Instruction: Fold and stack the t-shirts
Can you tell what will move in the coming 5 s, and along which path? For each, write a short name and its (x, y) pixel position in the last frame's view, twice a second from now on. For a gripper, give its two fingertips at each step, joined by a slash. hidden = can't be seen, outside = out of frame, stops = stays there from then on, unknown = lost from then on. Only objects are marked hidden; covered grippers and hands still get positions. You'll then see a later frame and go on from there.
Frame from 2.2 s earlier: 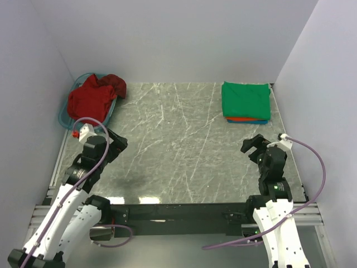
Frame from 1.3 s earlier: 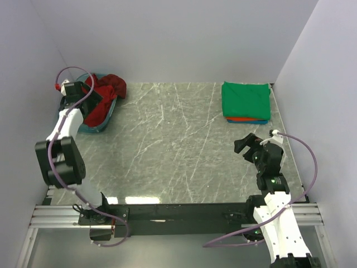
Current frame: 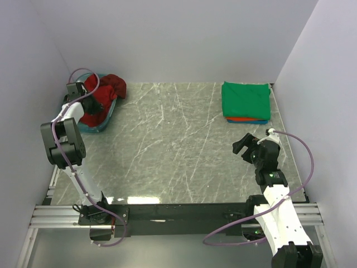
red t-shirt: (91, 101) (91, 87) (93, 73) (137, 96) (191, 137) (185, 147) stops
robot's left gripper: (103, 108)/(103, 108) (94, 84)/(94, 84) (79, 32)/(79, 32) (153, 33)/(153, 33) (164, 98)/(164, 98) (135, 132)/(141, 128) (132, 142)/(144, 133) (145, 128)/(160, 123) (140, 130)/(157, 127) (144, 121)/(161, 119) (152, 127)/(152, 127)
robot's right gripper: (234, 144)/(249, 151) (234, 144)/(249, 151) (234, 144)/(248, 151) (235, 143)/(249, 151) (236, 142)/(250, 150) (232, 144)/(246, 151) (209, 143)/(225, 144) (206, 141)/(222, 143) stops

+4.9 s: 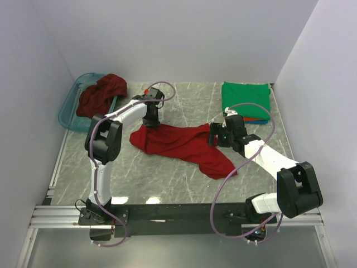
red t-shirt: (185, 147) (184, 146) (183, 146) (182, 141) (187, 118) (196, 129) (189, 143) (198, 138) (206, 138) (205, 145) (205, 145)
robot's left gripper: (151, 128)/(154, 128) (149, 124)/(149, 124) (136, 131)/(137, 130) (127, 125)/(127, 125) (103, 92)/(103, 92) (71, 90)/(71, 89) (72, 100)/(72, 100) (63, 107)/(63, 106) (109, 120)/(118, 111) (109, 118)/(122, 105) (142, 115)/(156, 107)
robot's right gripper: (208, 141)/(224, 142) (208, 141)/(223, 142) (208, 141)/(222, 140) (212, 128)/(212, 128) (251, 101)/(251, 101) (288, 114)/(288, 114) (290, 115)/(290, 115) (307, 119)/(307, 119) (260, 76)/(260, 76) (220, 93)/(236, 94) (203, 152)/(217, 153)

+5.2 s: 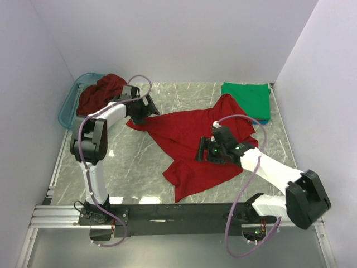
red t-shirt: (205, 145) (205, 145) (208, 145) (209, 145) (209, 145) (209, 145) (209, 145) (209, 145) (207, 140) (213, 125) (208, 118)
robot's left gripper: (146, 122)/(159, 114) (144, 127)/(157, 119) (140, 152)/(155, 144) (125, 164)/(137, 157) (128, 162)/(134, 158) (137, 160)/(137, 160) (138, 158)/(138, 158) (137, 158)/(137, 158) (141, 147)/(141, 147) (128, 85)/(128, 85) (79, 67)/(79, 67)
robot's right gripper: (195, 159)/(209, 161) (193, 161)/(207, 163) (215, 151)/(229, 156) (216, 143)/(230, 147) (217, 150)/(231, 153) (218, 154)/(233, 157) (201, 192)/(216, 190) (204, 198)/(211, 197) (221, 169)/(221, 169) (261, 109)/(261, 109) (320, 90)/(320, 90)

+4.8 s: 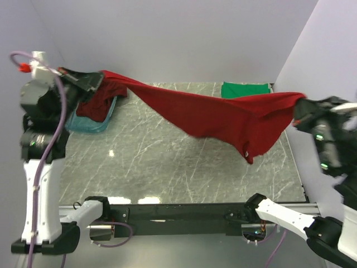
red t-shirt: (218, 115) (197, 124) (179, 135) (182, 101) (186, 107) (178, 156) (172, 147) (171, 158) stops
robot's left gripper: (101, 72)/(101, 72) (42, 65)/(42, 65) (94, 61)/(94, 61) (84, 62)/(84, 62) (39, 64)/(39, 64) (43, 67)/(43, 67) (108, 96)/(110, 93) (116, 95)/(129, 84) (116, 123)/(130, 111) (119, 142)/(132, 131) (122, 152)/(134, 140)
robot's right gripper: (296, 94)/(296, 94) (318, 94)/(318, 94) (267, 64)/(267, 64) (265, 50)/(265, 50) (339, 80)/(339, 80) (338, 78)/(338, 78) (235, 72)/(237, 72) (218, 90)/(231, 89) (215, 135)/(229, 137) (211, 147)/(225, 150) (214, 150)/(228, 153)

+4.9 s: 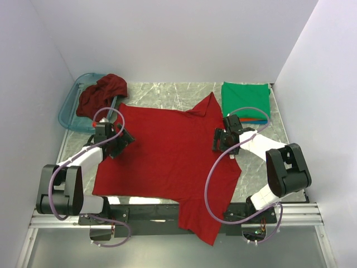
robot's left gripper: (122, 150)/(134, 139) (121, 157)/(133, 145) (115, 143)/(127, 131) (97, 126)/(109, 111) (99, 134)/(111, 119) (99, 134)/(111, 119) (99, 134)/(111, 119) (99, 134)/(111, 119) (101, 135)/(113, 120) (112, 132)/(123, 118) (124, 128)/(136, 116)
robot's right gripper: (214, 150)/(228, 153) (216, 153)/(230, 156) (212, 124)/(226, 126) (200, 109)/(212, 111) (198, 114)/(206, 115) (198, 114)/(203, 115) (199, 115)/(199, 115) (191, 103)/(191, 103) (175, 88)/(188, 90) (189, 97)/(203, 99) (194, 119)/(208, 121)

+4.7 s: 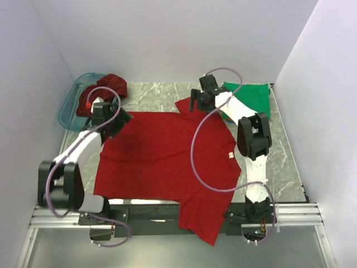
red t-shirt: (171, 160) (172, 158) (174, 156) (175, 152) stops
robot's left gripper: (119, 129)/(132, 117) (126, 128)/(138, 117) (131, 124)/(142, 113) (134, 115)/(145, 105) (128, 108)/(141, 98) (112, 156)/(124, 141) (114, 185)/(124, 167) (115, 193)/(125, 175) (111, 191)/(119, 174) (111, 180)/(111, 180) (113, 179)/(113, 179)
robot's right gripper: (191, 111)/(206, 113) (195, 117)/(209, 119) (198, 114)/(212, 116) (202, 108)/(216, 112) (196, 104)/(212, 104) (201, 124)/(218, 124) (202, 131)/(219, 131) (200, 134)/(217, 135) (205, 132)/(222, 133) stops

